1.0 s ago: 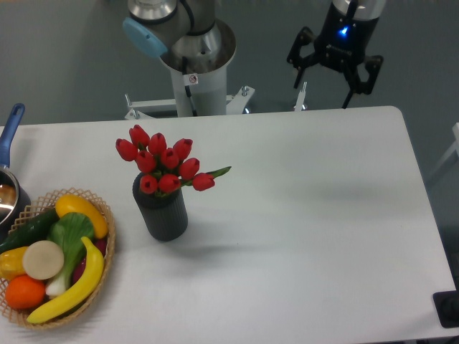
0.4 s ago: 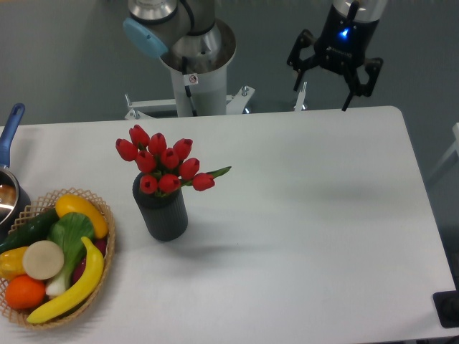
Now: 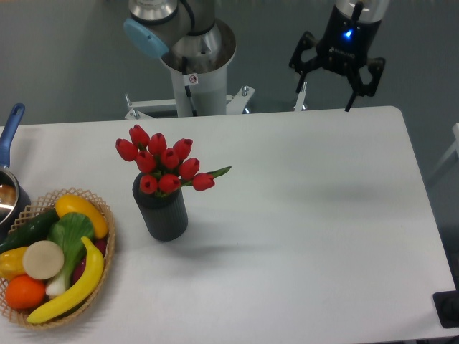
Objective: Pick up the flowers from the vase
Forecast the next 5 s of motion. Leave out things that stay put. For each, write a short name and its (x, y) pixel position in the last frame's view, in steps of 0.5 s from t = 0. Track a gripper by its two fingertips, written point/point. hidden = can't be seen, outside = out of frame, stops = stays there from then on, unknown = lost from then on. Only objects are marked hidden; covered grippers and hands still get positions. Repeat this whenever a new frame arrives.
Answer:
gripper: (344, 106)/(299, 89) (347, 123)/(302, 111) (304, 139)/(260, 123) (255, 145)/(216, 126) (231, 160)/(194, 138) (213, 170)/(178, 147) (205, 171)/(170, 147) (199, 175)/(163, 151) (199, 179)/(161, 155) (194, 185)/(157, 160) (191, 190)/(155, 165)

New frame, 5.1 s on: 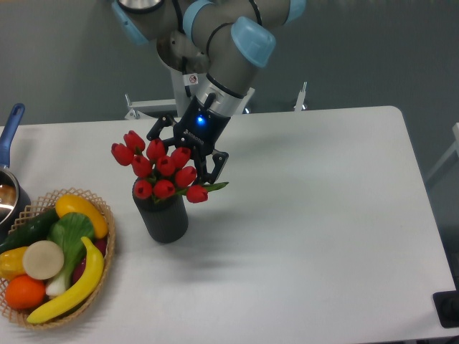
red tulip bouquet: (162, 177) (159, 180) (161, 180) (163, 180) (165, 181) (168, 177) (171, 155) (174, 130) (176, 110) (188, 92) (227, 78)
gripper: (190, 191)/(154, 165) (180, 195)/(145, 167) (183, 194)/(148, 165) (175, 189)/(161, 178) (174, 187)/(165, 180) (174, 178)/(165, 171) (177, 160)/(166, 153) (178, 134)/(166, 127) (176, 117)/(163, 110) (182, 104)/(168, 97) (228, 86)/(212, 80)

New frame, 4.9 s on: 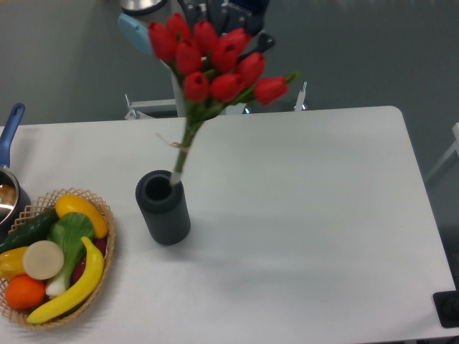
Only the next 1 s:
red tulip bouquet: (211, 79) (285, 75) (339, 78)
gripper: (213, 89)/(198, 83) (292, 81)/(277, 77) (342, 81)/(327, 79)

